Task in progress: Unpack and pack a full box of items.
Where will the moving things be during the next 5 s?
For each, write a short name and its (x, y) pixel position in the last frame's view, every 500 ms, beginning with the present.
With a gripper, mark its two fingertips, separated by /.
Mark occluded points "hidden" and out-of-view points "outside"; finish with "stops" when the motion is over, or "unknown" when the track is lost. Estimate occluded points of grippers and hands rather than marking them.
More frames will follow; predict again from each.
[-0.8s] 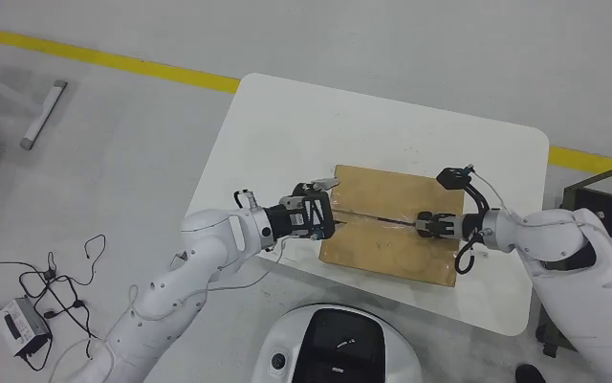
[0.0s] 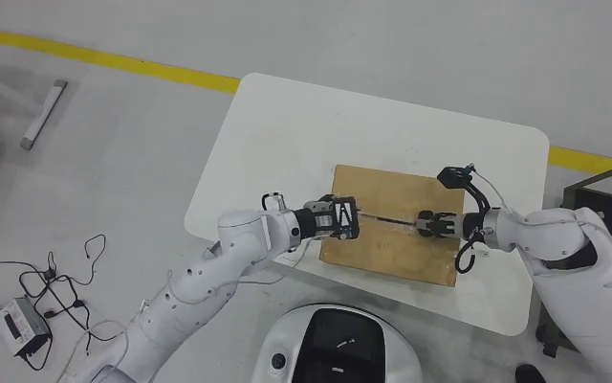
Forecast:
black tape roller: (426, 224) (426, 223) (430, 221) (439, 220) (418, 216) (412, 218) (411, 220) (392, 216) (367, 209) (363, 208) (382, 214)
left gripper: (356, 201)/(360, 213) (351, 204)/(351, 224) (350, 204)/(350, 224) (350, 205)/(350, 225) (350, 205)/(350, 225) (350, 204)/(350, 224) (351, 201)/(353, 223) (344, 193)/(346, 217) (334, 185)/(333, 210) (333, 186)/(331, 210) (338, 187)/(336, 210)
right gripper: (416, 222)/(418, 227) (416, 222)/(418, 227) (416, 220)/(421, 225) (414, 221)/(428, 224) (404, 213)/(409, 219) (401, 215)/(404, 221) (401, 217)/(403, 223) (382, 213)/(385, 219) (356, 207)/(359, 212) (353, 206)/(356, 211) (373, 213)/(375, 217)

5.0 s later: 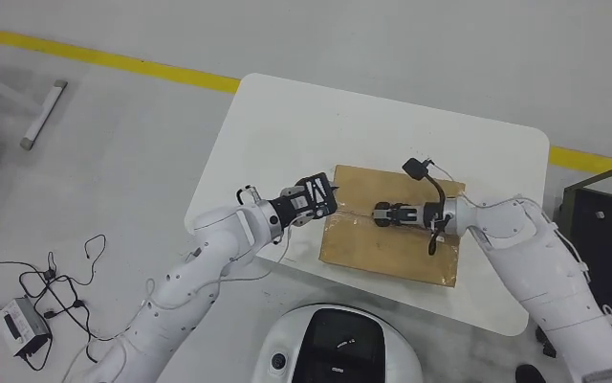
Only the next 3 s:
black tape roller: (382, 214) (409, 219) (442, 220) (512, 186) (535, 182) (550, 191) (565, 201)
left gripper: (338, 187)/(336, 210) (342, 188)/(339, 211) (346, 190)/(342, 212) (339, 170)/(349, 204) (307, 128)/(338, 180) (296, 121)/(334, 170) (284, 114)/(330, 161)
right gripper: (373, 213)/(375, 217) (400, 216)/(402, 222) (429, 217)/(432, 223) (504, 176)/(501, 183) (534, 170)/(528, 178) (559, 173)/(550, 184) (585, 176)/(573, 190)

